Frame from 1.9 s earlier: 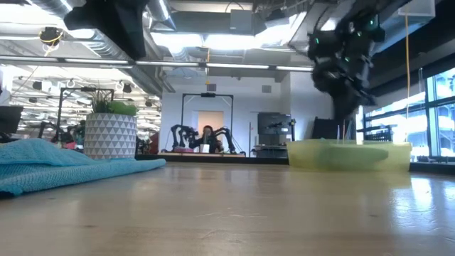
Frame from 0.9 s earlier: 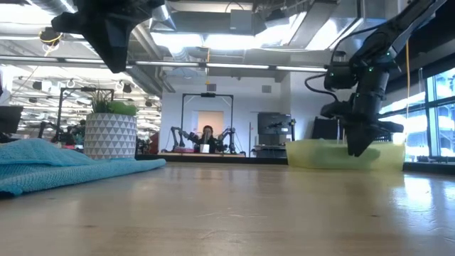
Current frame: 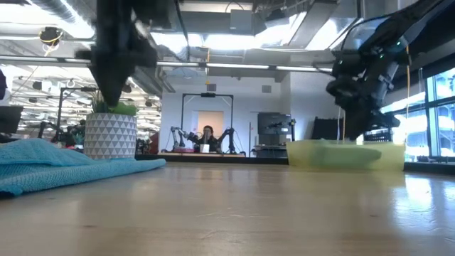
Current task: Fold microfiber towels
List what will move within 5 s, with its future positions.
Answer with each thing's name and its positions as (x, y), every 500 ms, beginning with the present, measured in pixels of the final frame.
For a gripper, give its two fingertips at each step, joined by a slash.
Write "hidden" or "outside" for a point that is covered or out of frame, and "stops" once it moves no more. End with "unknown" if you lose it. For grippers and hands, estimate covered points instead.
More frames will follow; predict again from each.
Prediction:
blue microfiber towel: (55, 166) (55, 166) (55, 166) (55, 166) (55, 166) (55, 166) (55, 166) (55, 166) (57, 166) (96, 154) (148, 142)
robot's left gripper: (111, 105)/(113, 106) (115, 134)/(115, 135) (121, 144)/(120, 144) (111, 151)/(106, 150) (109, 160)/(101, 159) (107, 161)/(98, 160) (116, 162)/(108, 162) (109, 162)/(101, 161) (98, 157)/(98, 157) (150, 99)/(150, 99) (172, 63)/(172, 63)
robot's right gripper: (345, 137)/(349, 139) (335, 109)/(338, 113) (320, 92)/(323, 98) (315, 68)/(320, 84) (315, 68)/(320, 84) (314, 71)/(320, 86) (314, 71)/(320, 86) (313, 72)/(319, 87) (299, 59)/(303, 72) (285, 44)/(287, 55) (233, 25)/(233, 37)

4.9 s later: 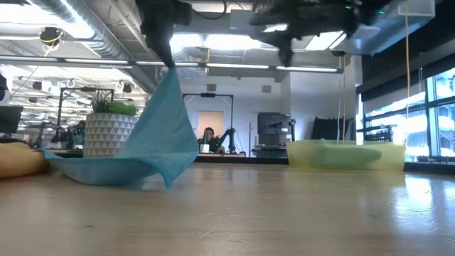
blue microfiber towel: (148, 143) (151, 138) (172, 133) (174, 125) (173, 121) (172, 121) (191, 120) (196, 119) (197, 119) (198, 116) (198, 126)
robot's left gripper: (170, 66)/(170, 66) (178, 56)/(178, 56) (189, 41)/(189, 41) (193, 27)/(193, 27) (196, 10)/(197, 10) (196, 5)/(196, 5) (199, 2)/(199, 2) (194, 5)/(194, 5) (197, 3)/(197, 3) outside outside
robot's right gripper: (247, 25)/(247, 37) (192, 28)/(193, 47) (187, 51)/(191, 69) (205, 89)/(211, 105) (212, 97)/(217, 111) (204, 5)/(204, 21) (200, 4)/(203, 17) (205, 1)/(208, 13) (196, 13)/(199, 24) (190, 44)/(190, 44) (192, 57)/(192, 61)

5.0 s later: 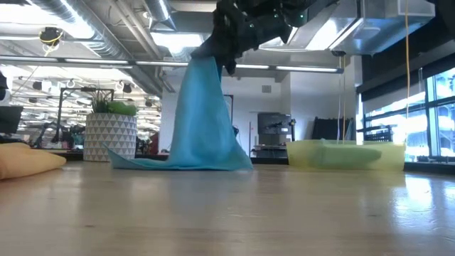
blue microfiber towel: (198, 126) (206, 87) (214, 48) (222, 9) (229, 10) (236, 11) (243, 12) (250, 21) (256, 31) (255, 89) (252, 160)
robot's left gripper: outside outside outside outside outside outside outside outside outside (177, 8)/(177, 8) (178, 11)/(178, 11)
robot's right gripper: (192, 57)/(192, 61) outside outside outside outside outside outside outside outside (246, 37)/(246, 41) (278, 103)/(283, 114)

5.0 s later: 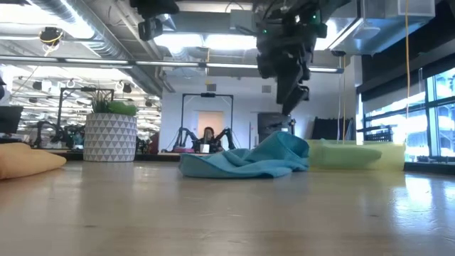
blue microfiber towel: (252, 160) (252, 160) (252, 160) (211, 160) (186, 160) (186, 160) (185, 160) (187, 158) (182, 162) stops
robot's left gripper: (178, 11)/(178, 11) (196, 103)/(196, 103) (199, 167)/(199, 167) (125, 166)/(125, 166) (142, 123)/(142, 123) (161, 59)/(161, 59) (158, 49)/(158, 49) (155, 48)/(155, 48) (154, 50)/(154, 50) (160, 53)/(160, 53) (194, 91)/(194, 91)
robot's right gripper: (278, 103)/(283, 114) (284, 62)/(286, 75) (304, 38)/(305, 49) (289, 43)/(291, 53) (264, 62)/(262, 72) (243, 122)/(242, 127) (246, 156)/(248, 158) (242, 143)/(242, 143) (238, 125)/(239, 124) (242, 133)/(248, 141) (261, 89)/(264, 97)

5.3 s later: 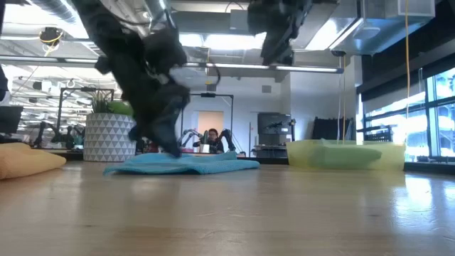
blue microfiber towel: (181, 164) (164, 164) (148, 164) (146, 163) (146, 163) (171, 154) (178, 152) (181, 147) (185, 127) (190, 103) (219, 85)
robot's left gripper: (178, 158)/(178, 158) (134, 173)/(134, 173) (148, 112)/(148, 112) (170, 60)/(170, 60) (178, 42)/(178, 42) (178, 43)/(178, 43) (172, 46)/(172, 46) (173, 81)/(173, 81) (176, 82)/(176, 82) (172, 54)/(172, 54) (169, 38)/(169, 38)
robot's right gripper: (263, 58)/(264, 65) (282, 60)/(281, 66) (243, 126)/(244, 131) (228, 151)/(235, 164) (221, 153)/(229, 164) (198, 104)/(200, 113) (204, 130)/(208, 138) (195, 104)/(198, 112) (186, 47)/(186, 56) (199, 6)/(197, 14) outside

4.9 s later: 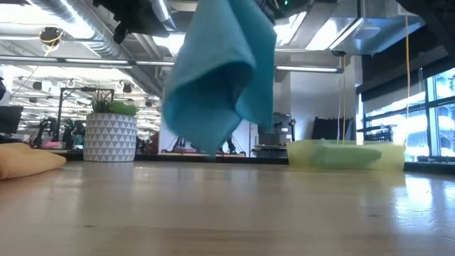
blue microfiber towel: (220, 73) (215, 133) (213, 161) (213, 161) (213, 161) (213, 161) (213, 161) (213, 161) (213, 161) (214, 161) (188, 154)
robot's left gripper: (170, 37)/(170, 37) (167, 41)/(167, 41) (162, 50)/(162, 50) (168, 117)/(168, 117) (186, 154)/(191, 147) (192, 159)/(192, 159) (194, 102)/(194, 102) (170, 150)/(176, 146) (176, 165)/(184, 162) (177, 167)/(183, 165) (169, 118)/(169, 117)
robot's right gripper: outside (234, 67)/(235, 72) (256, 111)/(263, 118) (284, 122)/(289, 135) (304, 96)/(308, 108) (332, 89)/(336, 101) (306, 81)/(308, 93) (300, 76)/(302, 89) (300, 74)/(303, 88) (300, 74)/(303, 88) (272, 62)/(275, 74)

